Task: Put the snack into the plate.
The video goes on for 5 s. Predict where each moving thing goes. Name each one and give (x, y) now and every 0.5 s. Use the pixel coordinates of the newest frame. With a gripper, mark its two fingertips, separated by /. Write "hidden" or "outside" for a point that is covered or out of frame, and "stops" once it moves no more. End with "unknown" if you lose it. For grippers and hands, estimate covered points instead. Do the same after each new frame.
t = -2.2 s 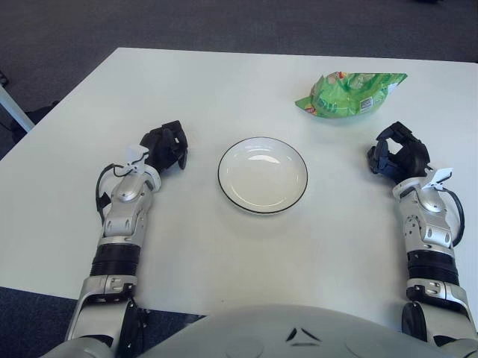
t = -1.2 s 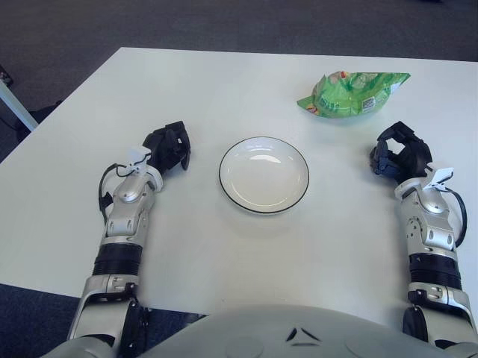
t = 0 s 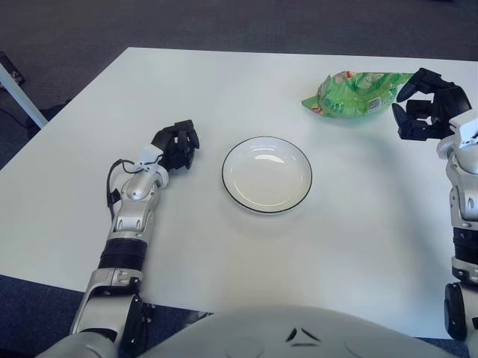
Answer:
green chip bag: (356, 94) (356, 94) (356, 94) (356, 94) (356, 94) (356, 94) (356, 94) (354, 95) (357, 98) (363, 101) (365, 101)
left gripper: (182, 133)/(198, 148) (182, 132)/(198, 145) (182, 131)/(198, 145) (189, 136)/(200, 139) (195, 140)/(201, 136) (197, 142)/(202, 136) (198, 143)/(203, 136) (199, 145)/(204, 137) (198, 147)/(202, 138) (201, 148)/(204, 138) (202, 150)/(205, 139)
right gripper: (394, 104)/(398, 101) (384, 105)/(392, 92) (375, 102)/(383, 75) (369, 99)/(366, 60) (361, 93)/(352, 51) (351, 89)/(341, 48) (350, 87)/(342, 51) (353, 95)/(350, 66) (358, 101)/(359, 73) (363, 112)/(368, 86) (361, 117)/(369, 90)

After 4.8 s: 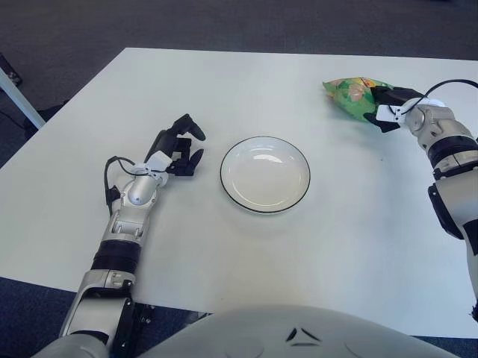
green chip bag: (365, 101) (365, 101) (367, 102) (371, 109) (375, 125) (376, 133) (377, 141) (377, 145) (376, 145) (374, 143) (369, 140)
left gripper: (202, 149)/(205, 139) (202, 151)/(205, 140) (203, 152)/(205, 140) (206, 152)/(207, 140) (206, 152)/(208, 140) (208, 152)/(209, 140) (209, 152)/(210, 140) (211, 154)/(211, 140) stops
right gripper: (364, 115)/(370, 89) (358, 119)/(367, 90) (356, 123)/(368, 93) (360, 127)/(370, 102) (371, 138)/(378, 113) (376, 139)/(384, 114) (381, 140)/(389, 115) (384, 137)/(387, 105) (382, 137)/(379, 101) (371, 152)/(360, 117) (361, 155)/(348, 121)

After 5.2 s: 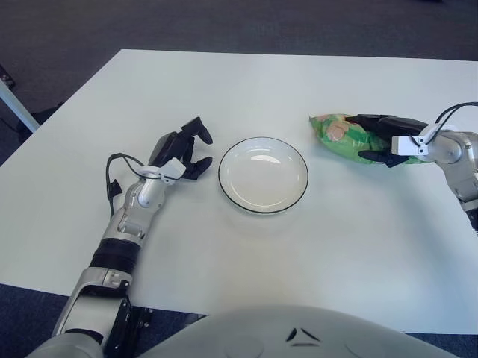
green chip bag: (366, 139) (367, 132) (383, 126) (381, 124) (366, 118) (350, 106) (325, 100) (299, 113) (283, 131) (277, 147) (276, 158)
right gripper: (358, 154)/(345, 119) (356, 144)/(353, 109) (371, 143)/(374, 109) (372, 140)/(373, 108) (361, 132)/(359, 101) (350, 122)/(344, 88) (331, 117)/(320, 80) (312, 128)/(294, 92) (301, 142)/(277, 111) (296, 154)/(267, 128) (295, 162)/(266, 140)

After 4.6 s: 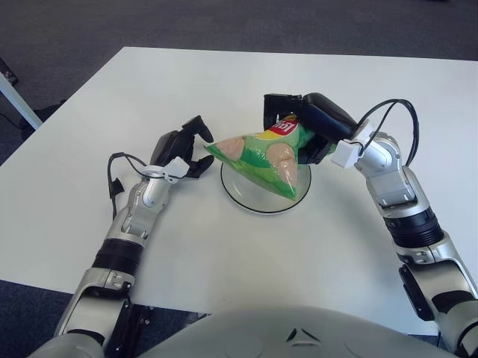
green chip bag: (276, 151) (276, 160) (279, 174) stops
left gripper: (213, 156)/(212, 142) (213, 156)/(211, 142) (212, 155)/(211, 142) (212, 156)/(211, 142) (213, 156)/(212, 144) (215, 158)/(213, 145) (217, 160)/(215, 145) (215, 158)/(214, 145) (210, 155)/(209, 142) (203, 147)/(202, 135) (193, 138)/(194, 128)
right gripper: (295, 157)/(266, 131) (295, 163)/(266, 142) (299, 180)/(270, 158) (306, 194)/(258, 161) (310, 195)/(250, 149) (329, 176)/(265, 120) (351, 153)/(285, 87) (355, 136)/(310, 67) (363, 109)/(349, 53) (380, 85)/(369, 60) (387, 91)/(381, 82)

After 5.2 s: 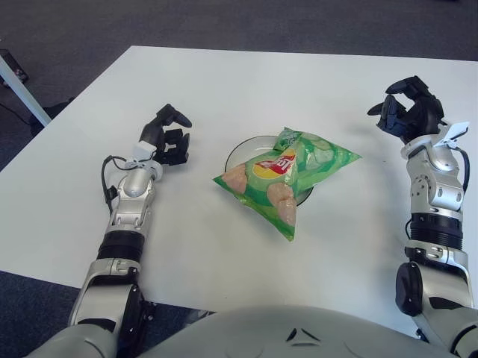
left gripper: (188, 134)/(190, 126) (188, 134)/(192, 127) (196, 134)/(196, 125) (209, 143)/(203, 125) (211, 155)/(208, 116) (211, 153)/(211, 108) (211, 154)/(215, 109) (211, 155)/(219, 115) (211, 157)/(223, 122) (211, 157)/(223, 125) (210, 157)/(223, 128)
right gripper: (389, 96)/(386, 92) (397, 110)/(393, 107) (397, 128)/(392, 125) (380, 141)/(384, 135) (370, 155)/(376, 130) (377, 153)/(386, 110) (375, 154)/(380, 113) (377, 154)/(379, 117) (379, 154)/(380, 122) (380, 154)/(382, 123) (382, 154)/(384, 125)

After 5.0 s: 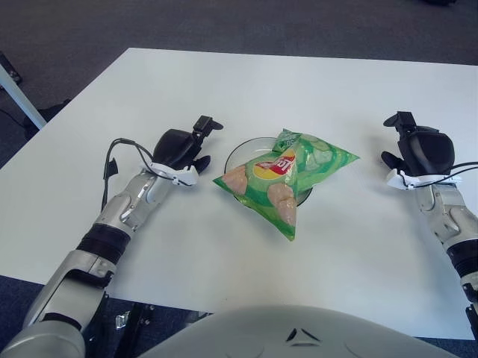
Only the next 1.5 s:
left gripper: (210, 157)/(223, 128) (206, 153)/(216, 130) (202, 149)/(209, 133) (199, 145)/(203, 136)
right gripper: (382, 154)/(384, 125) (389, 149)/(388, 130) (397, 144)/(391, 135) (403, 139)/(394, 139)

